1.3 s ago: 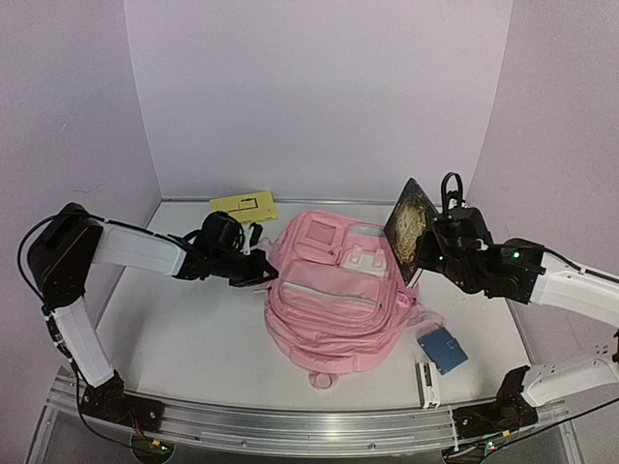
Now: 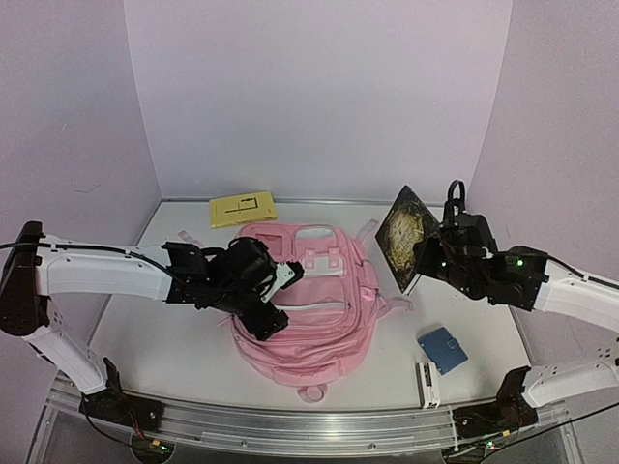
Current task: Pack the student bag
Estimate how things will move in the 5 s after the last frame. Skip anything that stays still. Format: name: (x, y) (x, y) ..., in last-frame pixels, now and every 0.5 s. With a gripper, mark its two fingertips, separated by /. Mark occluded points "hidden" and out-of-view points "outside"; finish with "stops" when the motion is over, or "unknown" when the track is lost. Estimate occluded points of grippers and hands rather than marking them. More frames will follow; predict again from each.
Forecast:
pink backpack: (306, 304) (306, 299) (306, 295) (307, 288) (312, 277) (313, 276) (314, 274) (317, 275) (323, 281) (327, 285) (332, 290)
dark book with gold cover art: (408, 240) (408, 243) (408, 246) (408, 251) (406, 265) (395, 275) (384, 285) (368, 288) (343, 278) (341, 276) (339, 275)
robot's left gripper: (263, 299)/(284, 326) (267, 303)/(286, 332) (279, 308)/(283, 315) (290, 272)/(291, 274) (303, 237)/(304, 238) (301, 229)/(302, 230) (308, 222)/(309, 223) (320, 233)/(321, 233) (331, 240)/(332, 241) (333, 241)/(334, 242) (308, 207)/(333, 213)
robot's right gripper: (418, 248)/(422, 249) (420, 250)/(424, 251) (420, 250)/(424, 251) (421, 258)/(425, 260) (421, 273)/(424, 276) (425, 275)/(428, 278) (425, 297)/(428, 300) (389, 292)/(391, 296) (356, 279)/(358, 282) (329, 255)/(341, 270) (365, 259)/(385, 283)

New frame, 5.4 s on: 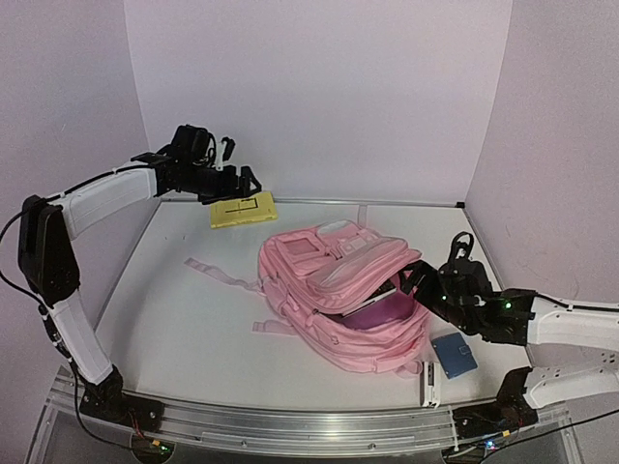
yellow book: (243, 209) (243, 209) (243, 209) (243, 209) (243, 209) (243, 209) (244, 209) (248, 210) (254, 212) (260, 215) (265, 216)
robot's left gripper: (231, 195)/(260, 189) (212, 210)/(239, 206) (218, 213)/(243, 212) (217, 228)/(241, 225) (215, 247)/(242, 240) (199, 215)/(225, 204) (207, 226)/(231, 215) (219, 229)/(239, 219) (238, 231)/(259, 226) (220, 213)/(242, 208) (227, 219)/(247, 216)
robot's right gripper: (402, 270)/(431, 291) (390, 297)/(430, 298) (399, 230)/(435, 240) (367, 226)/(408, 234) (361, 219)/(402, 227) (333, 214)/(371, 222) (288, 208)/(317, 214) (287, 203)/(310, 211) (294, 205)/(317, 214) (296, 203)/(316, 214) (291, 205)/(307, 218)

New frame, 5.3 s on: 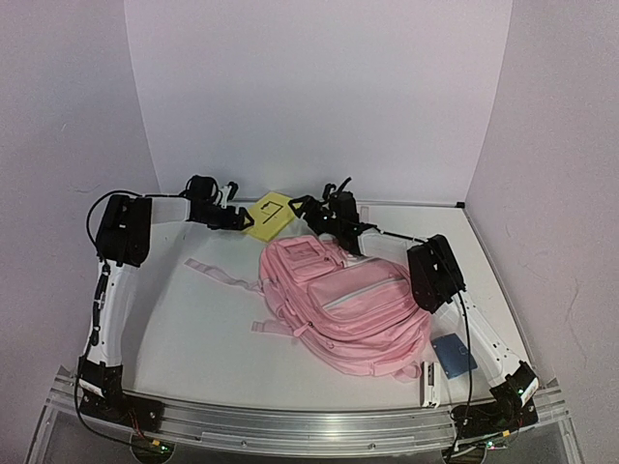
pink backpack: (345, 302) (345, 304) (345, 311) (351, 317) (355, 321) stops
yellow book: (271, 216) (279, 215) (278, 215) (278, 215) (279, 215) (279, 215) (274, 220) (249, 249) (225, 277) (205, 300) (203, 299)
blue wallet: (454, 355) (454, 355) (454, 356) (461, 358) (465, 359) (465, 359) (466, 359) (468, 359) stops
white stapler: (430, 385) (430, 385) (436, 384) (443, 388) (447, 391) stops
robot's left gripper: (233, 223)/(253, 223) (256, 235)/(275, 239) (255, 242)/(273, 239) (239, 233)/(262, 225) (244, 234)/(265, 222) (250, 233)/(270, 219) (257, 233)/(276, 221) (241, 253)/(262, 241) (229, 307)/(253, 295) (191, 280)/(220, 262) (157, 290)/(186, 272)
robot's right gripper: (291, 206)/(306, 220) (290, 209)/(304, 224) (272, 219)/(286, 234) (279, 226)/(299, 239) (301, 218)/(320, 231) (297, 211)/(314, 225) (290, 213)/(306, 226) (272, 228)/(288, 238) (237, 258)/(253, 264) (227, 254)/(251, 258) (227, 266)/(254, 270)

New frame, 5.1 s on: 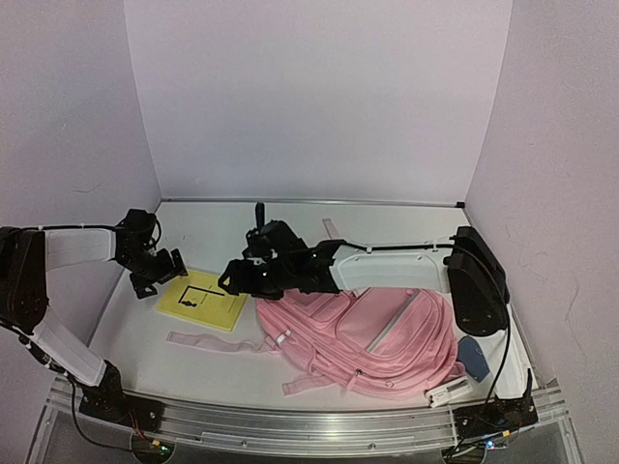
pink backpack: (358, 325) (359, 324) (360, 324) (360, 324) (362, 324) (368, 323) (368, 323) (370, 323) (373, 322) stops
yellow book: (203, 299) (203, 299) (203, 299) (203, 299) (206, 298) (203, 298) (203, 297) (204, 298) (205, 300) (214, 307) (243, 327)
blue wallet: (471, 359) (471, 359) (471, 359) (471, 359) hidden (481, 357) stops
robot's left gripper: (156, 291)/(186, 273) (157, 298)/(187, 282) (160, 298)/(190, 283) (161, 297)/(190, 284) (164, 306)/(191, 291) (163, 308)/(187, 294) (166, 310)/(185, 300) (160, 315)/(177, 307) (160, 318)/(176, 309) (187, 310)/(200, 301) (239, 308)/(252, 301)
robot's right gripper: (224, 282)/(251, 286) (225, 295)/(249, 302) (224, 298)/(245, 306) (228, 299)/(248, 307) (228, 301)/(249, 308) (233, 314)/(255, 319) (235, 316)/(252, 319) (233, 315)/(242, 316) (230, 317)/(239, 316) (212, 320)/(221, 319) (261, 326)/(277, 326)

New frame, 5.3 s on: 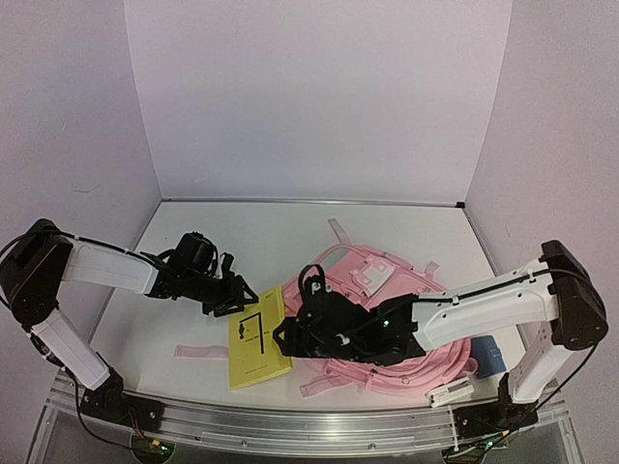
pink backpack: (375, 321) (375, 321) (374, 321) (372, 320) (364, 318) (317, 304) (286, 286) (280, 280) (279, 280) (268, 280) (254, 284)
yellow book: (258, 337) (257, 335) (287, 307) (343, 257) (393, 213) (391, 219) (401, 231) (410, 236) (412, 237) (399, 248) (365, 277)
robot's left gripper: (244, 308)/(257, 300) (244, 308)/(258, 300) (225, 300)/(249, 287) (228, 302)/(253, 288) (275, 301)/(286, 293) (245, 286)/(246, 284) (168, 261)/(195, 249) (271, 251)/(310, 261) (292, 267)/(328, 287) (297, 270)/(298, 271) (269, 243)/(270, 244)
robot's right gripper: (277, 334)/(304, 337) (270, 341)/(286, 345) (277, 331)/(279, 331) (363, 207)/(366, 208) (408, 224)/(411, 226) (408, 228)/(411, 229) (413, 241)/(417, 242) (426, 245)/(429, 246) (427, 246)/(430, 247) (417, 253)/(420, 254) (387, 282)/(390, 283)

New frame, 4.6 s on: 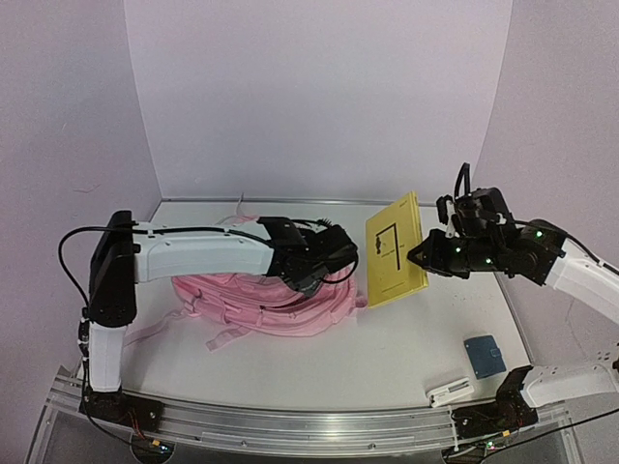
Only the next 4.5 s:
pink backpack: (265, 279) (251, 285) (256, 292) (257, 289) (256, 285) (259, 284) stops
yellow book: (396, 250) (358, 284) (315, 291) (271, 281) (261, 274) hidden hidden hidden hidden hidden
robot's left gripper: (293, 266)/(294, 267) (268, 246)/(270, 247) (273, 258)/(274, 258) (275, 260)/(277, 260) (269, 250)/(270, 250) (289, 256)/(294, 255) (227, 261)/(252, 250) (194, 296)/(213, 282) (206, 297)/(217, 288) (211, 290)/(212, 289)
robot's right gripper: (413, 256)/(416, 257) (381, 284)/(383, 285) (338, 288)/(340, 290) (294, 275)/(295, 277) (278, 258)/(288, 267) (334, 249)/(353, 264) (274, 303)/(292, 308) (237, 333)/(255, 338) (245, 329)/(258, 333) (255, 328)/(256, 328)

